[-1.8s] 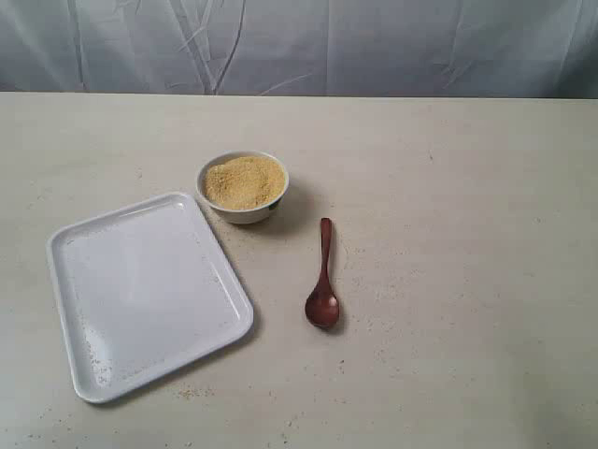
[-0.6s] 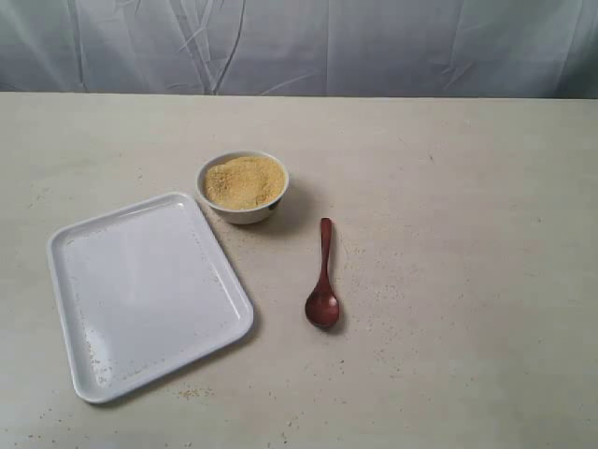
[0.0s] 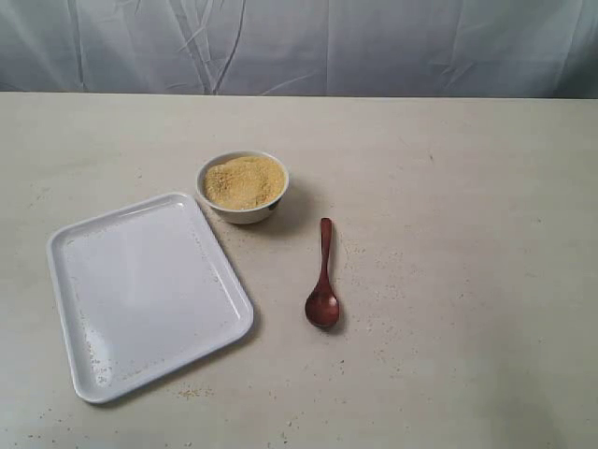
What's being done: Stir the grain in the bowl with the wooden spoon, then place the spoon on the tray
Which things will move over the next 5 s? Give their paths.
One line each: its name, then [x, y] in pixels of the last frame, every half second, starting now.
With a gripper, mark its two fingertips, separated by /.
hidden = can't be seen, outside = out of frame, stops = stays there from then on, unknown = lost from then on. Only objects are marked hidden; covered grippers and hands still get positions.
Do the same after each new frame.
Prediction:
wooden spoon: [323, 278] [323, 278] [323, 278] [323, 278] [318, 256] [302, 202] [254, 171] [255, 159] [256, 166] [256, 172] [256, 172]
robot's right gripper: outside [481, 244]/[481, 244] [332, 234]/[332, 234] [308, 242]/[339, 241] [316, 258]/[342, 256] [300, 168]/[309, 171] [254, 149]/[260, 156] [268, 139]/[274, 145] [265, 133]/[281, 154] [244, 114]/[274, 147] [346, 169]/[346, 169]

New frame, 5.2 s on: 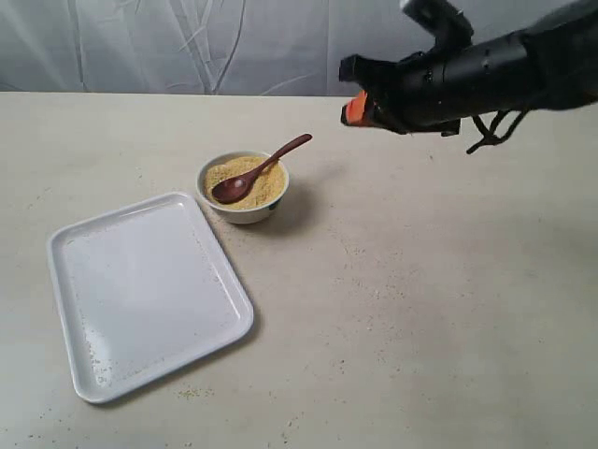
wooden spoon: [256, 172] [256, 172] [256, 172] [255, 171] [254, 171] [253, 170] [255, 170] [249, 134] [256, 120] [247, 131] [252, 134]
robot's right gripper: [338, 117]/[338, 117] [337, 136]/[337, 136] [385, 110]/[385, 110] [327, 113]/[327, 113] [322, 144]/[332, 164] [288, 130]/[301, 156] [284, 127]/[290, 142] [288, 84]/[289, 90] [249, 43]/[254, 43] [234, 94]/[239, 93] [238, 67]/[244, 65]

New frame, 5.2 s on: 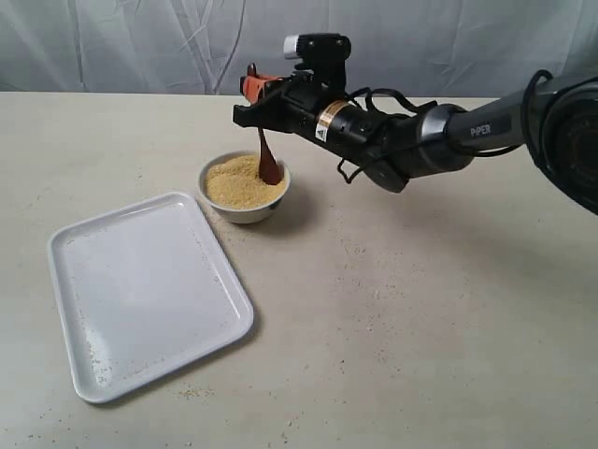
wooden spoon: [263, 133] [235, 143] [238, 144] [237, 112] [196, 131] [148, 242] [140, 302] [147, 304] stops
robot's right gripper: [246, 86]/[252, 85] [215, 69]/[221, 68] [222, 104]/[228, 102] [212, 85]/[218, 83] [166, 21]/[174, 22] [53, 186]/[62, 185] [78, 231]/[120, 227] [63, 202]/[84, 198] [185, 27]/[185, 27] outside [443, 151]/[443, 151]

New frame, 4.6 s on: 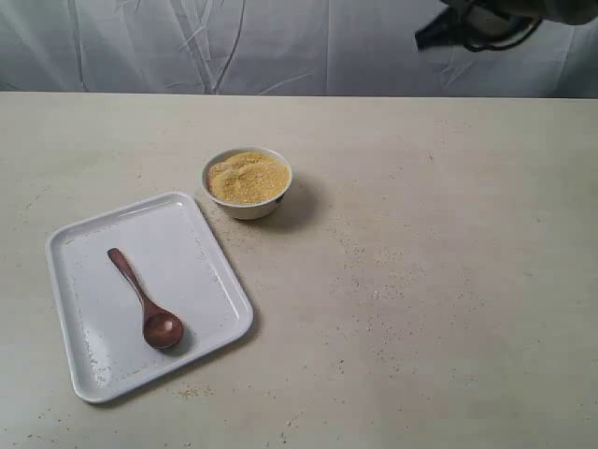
robot's right gripper: [500, 22]/[500, 21] [490, 140]/[490, 140] outside outside outside outside outside outside outside outside outside

